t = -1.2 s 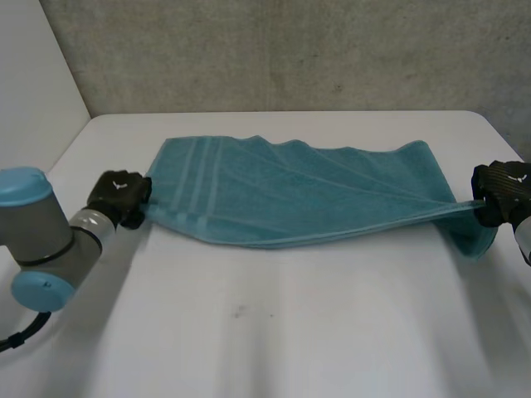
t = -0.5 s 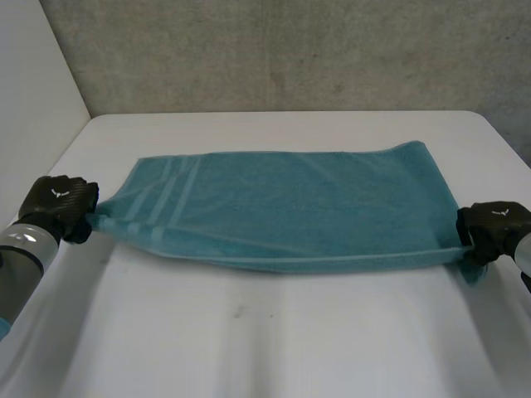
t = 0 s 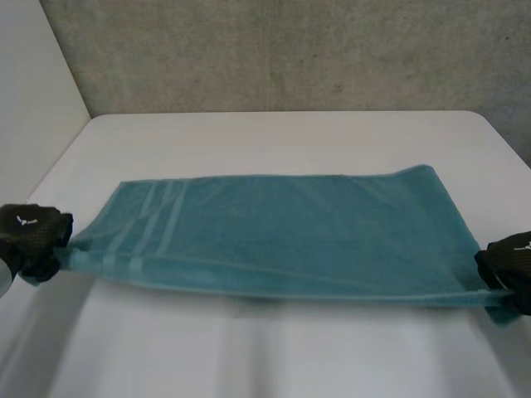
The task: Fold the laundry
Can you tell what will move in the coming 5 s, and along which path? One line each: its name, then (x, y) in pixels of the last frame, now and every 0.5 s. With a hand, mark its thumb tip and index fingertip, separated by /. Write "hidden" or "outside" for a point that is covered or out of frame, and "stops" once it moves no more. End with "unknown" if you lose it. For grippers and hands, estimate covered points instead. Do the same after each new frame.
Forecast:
teal towel: (286, 239) (286, 207) (253, 65) (278, 192) (281, 195) (287, 222) (290, 227) (290, 212) (290, 208) (290, 208) (299, 210)
left hand: (56, 265)/(65, 247) (95, 153)/(104, 137) (71, 71)/(75, 48) (108, 181)/(109, 166) (104, 198)/(107, 183) (81, 245)/(89, 227) (95, 222)/(104, 202) (122, 196)/(133, 153) (123, 210)/(135, 144) (130, 229)/(137, 156) (136, 236)/(141, 163)
right hand: (508, 302)/(491, 284) (465, 156)/(456, 141) (475, 93)/(466, 66) (433, 250)/(428, 221) (460, 243)/(458, 222) (507, 253)/(500, 235) (492, 225)/(482, 205) (461, 186)/(451, 145) (471, 192)/(461, 133) (475, 225)/(467, 180) (439, 210)/(429, 179)

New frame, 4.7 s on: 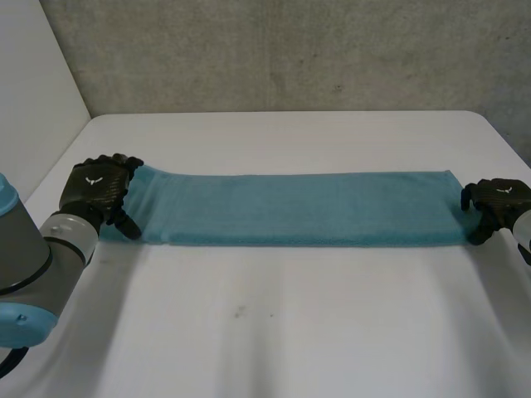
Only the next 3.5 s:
teal towel: (290, 208) (305, 212) (319, 216) (294, 219) (294, 219) (296, 219) (296, 222) (279, 229)
left hand: (137, 235)/(141, 163) (136, 236)/(140, 163) (134, 237)/(139, 163) (134, 240)/(140, 166) (187, 229)/(203, 151) (207, 216)/(217, 139) (192, 205)/(199, 127) (192, 197)/(199, 119)
right hand: (471, 240)/(465, 208) (417, 190)/(406, 160) (363, 139)/(347, 112) (217, 217)/(194, 179) (381, 240)/(368, 176) (407, 247)/(402, 230) (317, 203)/(302, 176) (269, 220)/(250, 145)

